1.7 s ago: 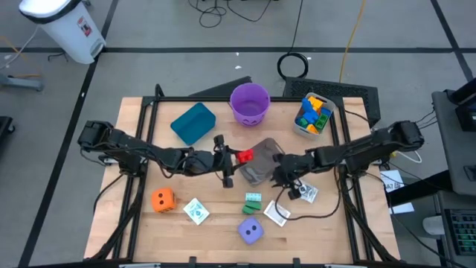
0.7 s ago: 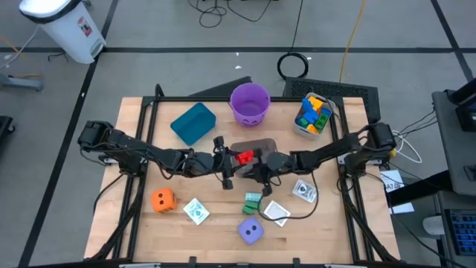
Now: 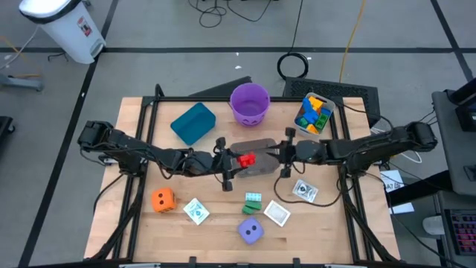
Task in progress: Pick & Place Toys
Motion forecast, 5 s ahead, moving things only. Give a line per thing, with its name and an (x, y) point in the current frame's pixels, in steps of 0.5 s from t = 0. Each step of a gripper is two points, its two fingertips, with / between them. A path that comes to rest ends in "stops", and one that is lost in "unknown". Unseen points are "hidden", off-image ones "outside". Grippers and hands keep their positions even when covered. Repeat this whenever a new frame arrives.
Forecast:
red toy block: (246, 160) (249, 162) (252, 165) (253, 165) (261, 151) (273, 132) hidden (318, 118) stops
robot's left gripper: (246, 157)/(248, 166) (251, 161)/(252, 171) (253, 161)/(253, 171) (253, 162)/(253, 171) (251, 154)/(253, 172) (248, 153)/(251, 172) (248, 152)/(250, 171) (248, 153)/(250, 171) (246, 188)/(241, 206) (244, 202)/(238, 218) (249, 200)/(242, 216)
robot's right gripper: (267, 151)/(267, 148) (264, 169)/(263, 152) (256, 172)/(255, 155) (256, 170)/(255, 162) (259, 163)/(259, 155) (287, 125)/(291, 120) (312, 117)/(317, 114) (297, 118)/(302, 115) (277, 142)/(279, 135) (271, 153)/(272, 147) (266, 167)/(265, 159)

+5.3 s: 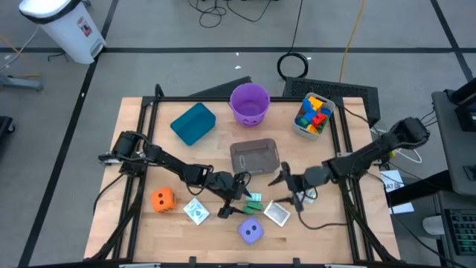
robot's left gripper: (251, 198)/(245, 214) (253, 185)/(249, 203) (247, 165)/(248, 184) (247, 166)/(248, 185) stops
robot's right gripper: (272, 200)/(268, 186) (266, 208)/(262, 192) (261, 214)/(258, 199) (259, 207)/(257, 195) (260, 208)/(259, 203) (260, 205)/(260, 204) (261, 207)/(260, 193) (262, 195)/(263, 184) (259, 198)/(259, 186) (258, 204)/(257, 192) (262, 206)/(259, 195)

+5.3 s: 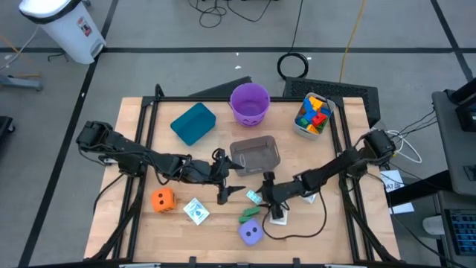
light blue toy block: (254, 197) (254, 195) (254, 194) (253, 194) (253, 193) (256, 189) (271, 170) (294, 135) (300, 125) (302, 121) (303, 118)
robot's left gripper: (244, 168)/(246, 187) (244, 168)/(246, 187) (244, 168)/(246, 187) (244, 168)/(246, 187) (244, 168)/(246, 187) (244, 168)/(246, 187) (244, 168)/(246, 187) (244, 168)/(246, 187) (244, 168)/(246, 187) (243, 172)/(244, 191) (242, 191)/(241, 209)
robot's right gripper: (258, 205)/(255, 194) (260, 201)/(258, 190) (261, 200)/(260, 189) (257, 200)/(257, 189) (258, 194)/(258, 188) (259, 191)/(258, 186) (273, 177)/(274, 171) (294, 139)/(297, 136) (304, 122)/(309, 119) (298, 126)/(306, 119) (287, 139)/(292, 129)

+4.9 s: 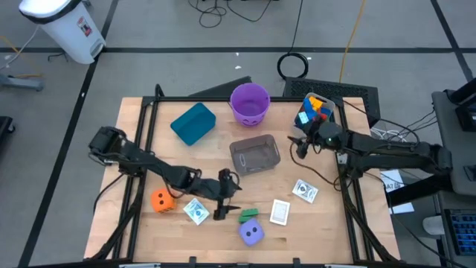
long green toy block: (250, 212) (253, 213) (257, 215) (260, 216) (260, 216) (260, 216) (260, 215) (262, 213) (278, 195) (300, 149) (308, 133)
robot's left gripper: (242, 190)/(240, 208) (246, 194)/(245, 211) (253, 195)/(250, 212) (255, 196)/(253, 213) (255, 196)/(253, 212) (255, 194)/(254, 211) (255, 194)/(254, 210) (255, 193)/(255, 210) (258, 182)/(258, 201) (253, 176)/(254, 195) (251, 176)/(252, 195)
robot's right gripper: (289, 135)/(294, 126) (283, 148)/(287, 137) (283, 151)/(286, 140) (281, 173)/(281, 162) (271, 210)/(269, 199) (264, 222)/(261, 209) (263, 218)/(262, 208) (263, 215)/(263, 212) (281, 203)/(280, 199) (306, 145)/(308, 143) (313, 119)/(316, 117)

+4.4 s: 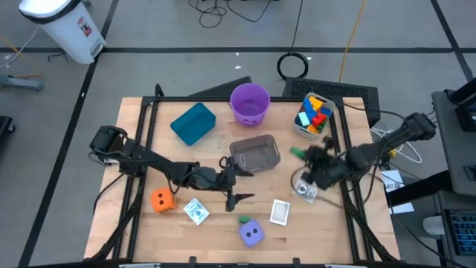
long green toy block: (298, 153) (306, 137) (315, 121) (317, 116) (320, 112) stops
robot's right gripper: (300, 156)/(302, 153) (313, 123)/(316, 121) (320, 111)/(325, 109) (306, 116)/(314, 112) (282, 144)/(286, 136) (279, 146)/(279, 146) (275, 154)/(275, 154) (276, 160)/(276, 160) (277, 160)/(277, 160) (274, 170)/(273, 166) (283, 207)/(276, 191)

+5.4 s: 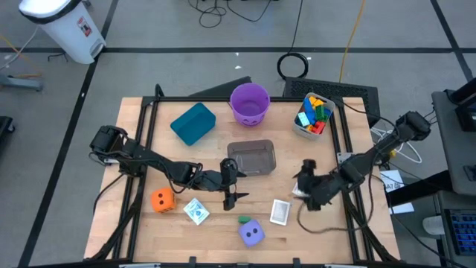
patterned playing card box: (305, 191) (305, 191) (303, 192) (299, 186) (295, 180) (294, 180) (294, 180) (293, 179) (290, 183) (288, 184) (291, 193)
robot's right gripper: (294, 196)/(293, 178) (308, 194)/(312, 180) (305, 201)/(307, 186) (304, 201)/(308, 187) (303, 185)/(307, 170) (300, 189)/(301, 174) (301, 192)/(300, 176) (299, 191)/(298, 175) (291, 191)/(291, 175) (293, 190)/(294, 174) (296, 195)/(296, 179)

